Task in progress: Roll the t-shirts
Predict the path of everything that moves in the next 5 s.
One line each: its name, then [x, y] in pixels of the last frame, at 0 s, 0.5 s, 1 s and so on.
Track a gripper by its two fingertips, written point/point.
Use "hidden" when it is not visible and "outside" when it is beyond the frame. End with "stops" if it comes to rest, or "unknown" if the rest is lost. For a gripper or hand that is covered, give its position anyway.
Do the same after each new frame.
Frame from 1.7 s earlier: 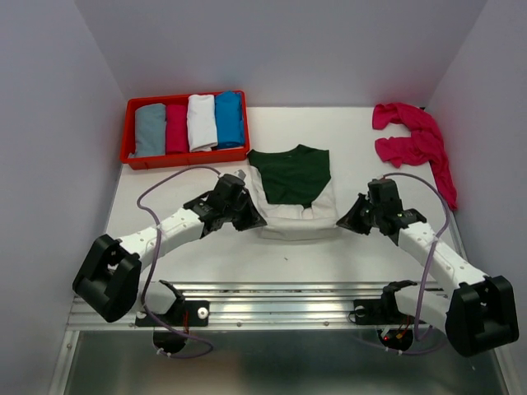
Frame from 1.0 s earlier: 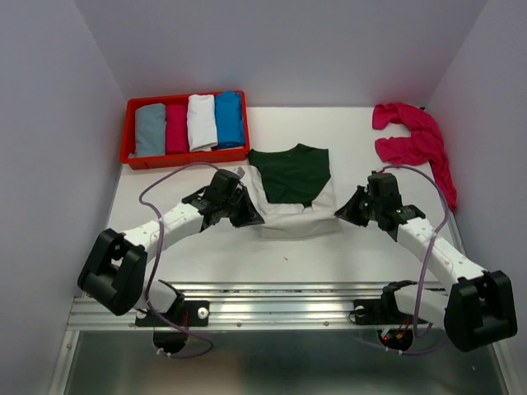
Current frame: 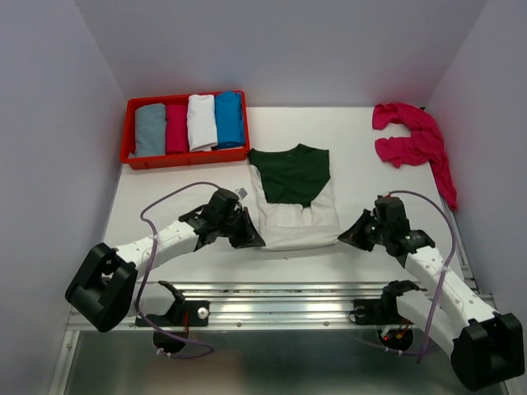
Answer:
robot's left gripper: [264, 243]/[264, 243] [265, 229]/[265, 229] [259, 220]/[259, 220] [243, 210]/[253, 206] [264, 220]/[264, 220] [271, 220]/[271, 220] [271, 215]/[271, 215] [270, 215]/[270, 215] [273, 202]/[273, 202] [266, 212]/[266, 212] [263, 196]/[263, 196]
robot's right gripper: [338, 238]/[338, 238] [336, 222]/[336, 222] [332, 213]/[332, 213] [329, 194]/[339, 200] [314, 224]/[314, 224] [309, 212]/[309, 212] [309, 204]/[309, 204] [324, 205]/[324, 205] [313, 201]/[313, 201] [297, 210]/[297, 210] [321, 194]/[321, 194]

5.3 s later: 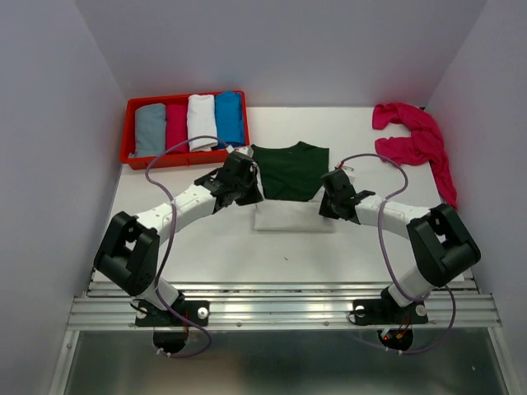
green and white t-shirt: [292, 188] [292, 188] [292, 188] [292, 189] [293, 196] [297, 209] [300, 216] stops
robot's left gripper: [262, 198]/[262, 198] [258, 206]/[258, 206] [260, 207]/[260, 207] [261, 207]/[261, 207] [263, 210]/[263, 210] [261, 194]/[261, 194] [252, 174]/[252, 174] [220, 184]/[223, 183] [221, 211]/[234, 206] [231, 230]/[250, 220] [243, 232]/[261, 222]
robot's right gripper: [324, 211]/[324, 211] [325, 197]/[325, 197] [322, 213]/[322, 213] [323, 213]/[323, 213] [320, 220]/[320, 220] [288, 252]/[288, 252] [284, 247]/[292, 246] [267, 264]/[288, 252] [275, 258]/[279, 256] [278, 257]/[278, 257] [275, 259]/[275, 259]

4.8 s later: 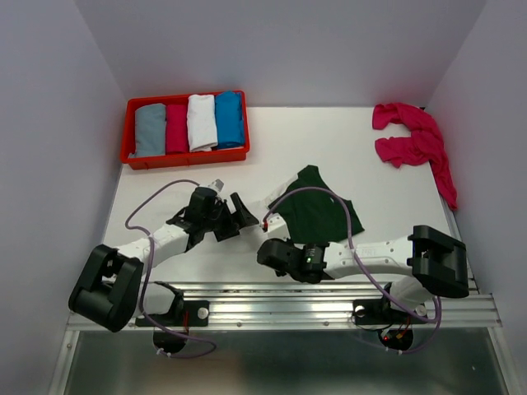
robot's left gripper: [239, 231]/[257, 221] [250, 228]/[258, 223] [253, 223]/[253, 223] [251, 226]/[251, 226] [250, 226]/[251, 226] [244, 224]/[257, 218] [240, 205]/[255, 199] [240, 204]/[255, 198] [250, 208]/[264, 203] [262, 207]/[274, 203] [272, 196]/[282, 192]
robot's right gripper: [276, 258]/[276, 258] [275, 260]/[275, 260] [261, 262]/[285, 248] [266, 263]/[284, 250] [275, 255]/[279, 253] [279, 255]/[281, 254] [277, 252]/[279, 252] [282, 247]/[284, 247] [289, 246]/[290, 247] stops

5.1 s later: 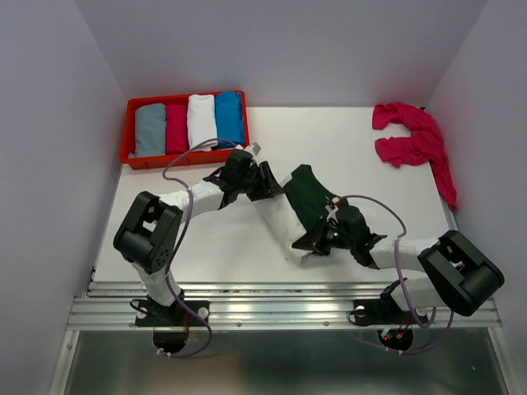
green and white t-shirt: [304, 212] [303, 213] [302, 214] [301, 214] [300, 215] [300, 215] [297, 214] [295, 214] stops
robot's left gripper: [273, 195]/[283, 191] [273, 199]/[283, 196] [273, 199]/[282, 196] [271, 199]/[281, 197] [268, 201]/[277, 198] [262, 195]/[273, 193] [257, 201]/[268, 199] [258, 203]/[268, 201] [245, 195]/[255, 192] [250, 200]/[259, 197] [250, 204]/[258, 201]
robot's right gripper: [291, 246]/[293, 248] [299, 237]/[311, 243] [296, 232]/[296, 232] [302, 238]/[303, 238] [308, 243]/[308, 243] [303, 231]/[303, 231] [282, 226]/[282, 226] [279, 208]/[279, 208] [266, 210]/[266, 210] [265, 206]/[265, 206] [284, 238]/[284, 238]

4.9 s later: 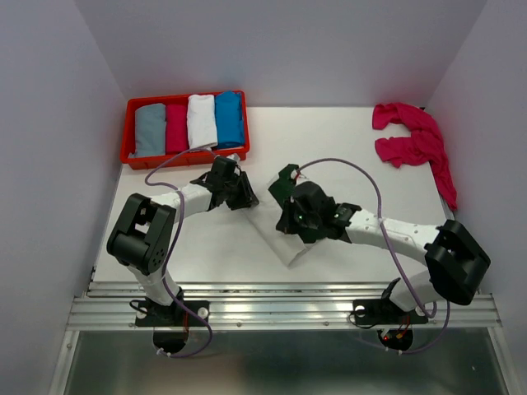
robot's left gripper: [250, 204]/[258, 201] [243, 204]/[254, 201] [224, 185]/[238, 181] [216, 195]/[230, 190] [218, 200]/[231, 196] [220, 213]/[235, 207] [237, 223]/[255, 215] [244, 222]/[261, 213] [253, 220]/[267, 212] [260, 215]/[260, 215] [256, 216]/[256, 216]
robot's right gripper: [277, 226]/[277, 226] [289, 241]/[289, 241] [274, 246]/[295, 237] [280, 258]/[296, 245] [280, 258]/[294, 247] [286, 251]/[288, 250] [285, 251]/[287, 250] [284, 249]/[286, 248] [285, 251]/[287, 250] [278, 255]/[299, 243] [268, 259]/[288, 242]

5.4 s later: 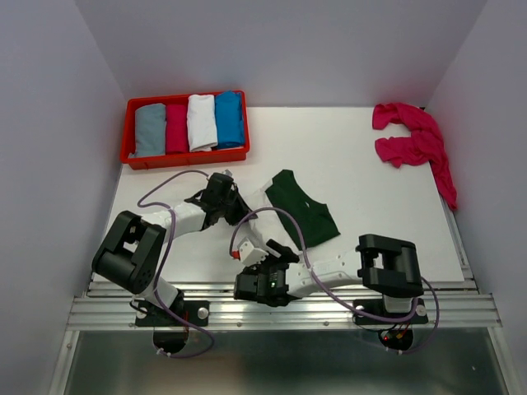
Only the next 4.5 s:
robot's left gripper: [255, 216]/[255, 216] [255, 216]/[255, 216] [247, 216]/[260, 209] [240, 198]/[255, 192] [240, 199]/[255, 193] [254, 204]/[268, 200] [262, 201]/[275, 197] [270, 201]/[283, 197] [276, 197]/[288, 194] [280, 196]/[291, 193]
robot's right gripper: [273, 262]/[287, 246] [287, 251]/[289, 250] [283, 250]/[285, 249] [276, 248]/[278, 247] [279, 245]/[281, 245] [286, 245]/[287, 246] [295, 247]/[296, 247] [296, 245]/[298, 247] [306, 235]/[318, 241] [315, 232]/[315, 232]

